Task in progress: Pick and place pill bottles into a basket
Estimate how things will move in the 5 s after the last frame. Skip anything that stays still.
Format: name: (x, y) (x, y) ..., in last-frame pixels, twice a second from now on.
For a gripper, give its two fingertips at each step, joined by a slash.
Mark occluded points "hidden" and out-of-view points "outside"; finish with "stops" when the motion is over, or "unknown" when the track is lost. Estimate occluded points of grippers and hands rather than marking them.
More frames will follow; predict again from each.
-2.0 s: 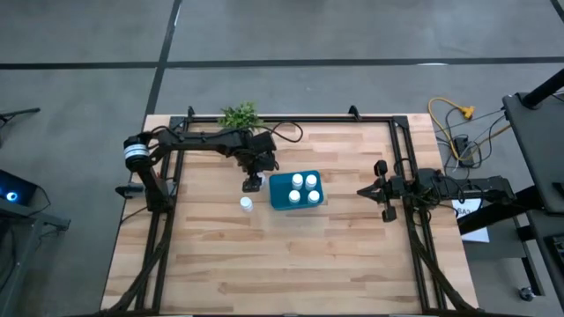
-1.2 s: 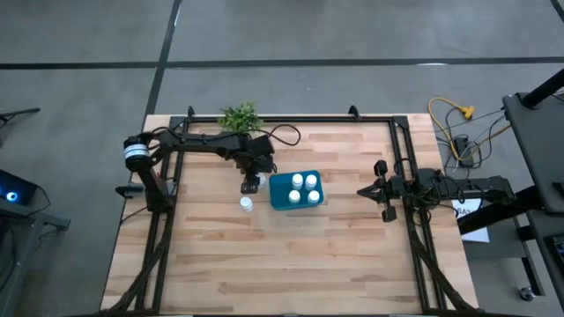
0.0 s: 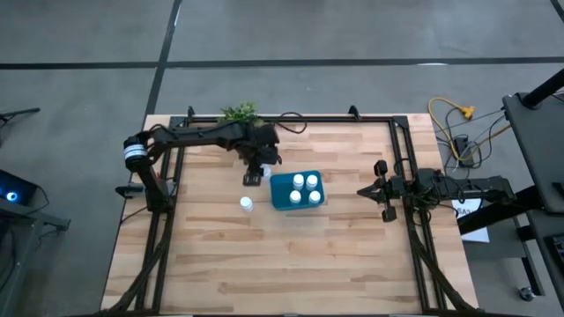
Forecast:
white pill bottle: (265, 173) (270, 174) (277, 177) (280, 182) (281, 185) (283, 187) (282, 184) stops
robot's left gripper: (266, 166)/(265, 173) (270, 162)/(268, 170) (277, 171)/(274, 179) (281, 176)/(278, 183) (284, 179)/(281, 186) stops

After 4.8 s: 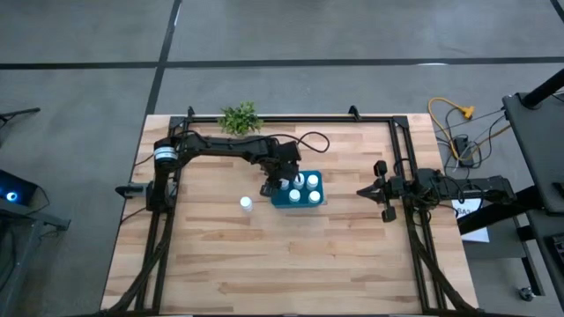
robot's left gripper: (286, 176)/(284, 183) (288, 172)/(284, 182) (288, 169)/(284, 179) (284, 168)/(280, 178) (273, 166)/(270, 177) (256, 179)/(253, 190) (254, 188)/(251, 199) (252, 193)/(249, 204) stops

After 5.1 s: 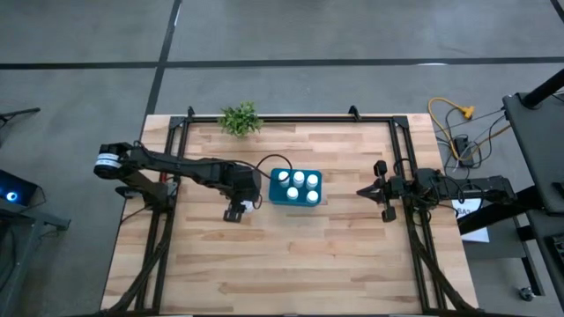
white pill bottle: (247, 204) (247, 204) (247, 204) (247, 204) (247, 204) (247, 204) (250, 201) (258, 196) (268, 190) (275, 188) (277, 191)
robot's left gripper: (252, 197)/(249, 208) (253, 196)/(250, 207) (251, 196)/(249, 207) (253, 197)/(250, 208) (253, 198)/(250, 208) (253, 200)/(251, 208) (256, 197)/(254, 206) (266, 189)/(262, 197) (273, 179)/(270, 187) (280, 181)/(277, 189) (281, 187)/(278, 194)

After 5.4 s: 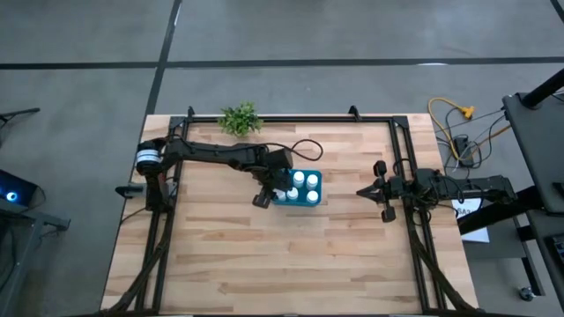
robot's left gripper: (285, 188)/(281, 196) (285, 190)/(282, 197) (286, 188)/(282, 196) (288, 190)/(284, 198) (287, 190)/(283, 197) (287, 189)/(282, 199) (289, 187)/(285, 196) (288, 185)/(283, 195) (281, 170)/(277, 181) (256, 166)/(255, 171) (238, 168)/(238, 170)

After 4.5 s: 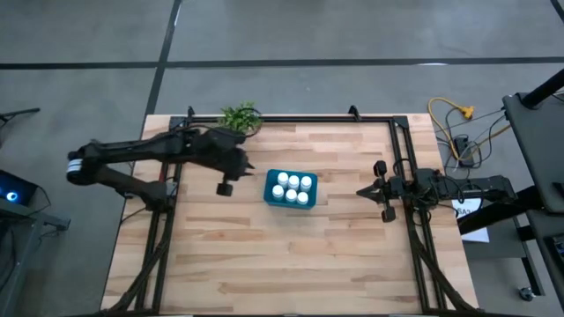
robot's left gripper: (256, 166)/(255, 171) (238, 168)/(238, 170) (236, 172)/(236, 174) (229, 163)/(229, 165) (228, 176)/(228, 178) (220, 188)/(219, 190) (215, 195)/(214, 197) (218, 190)/(217, 192) (219, 190)/(219, 192) (219, 194)/(219, 196) (222, 197)/(222, 199)

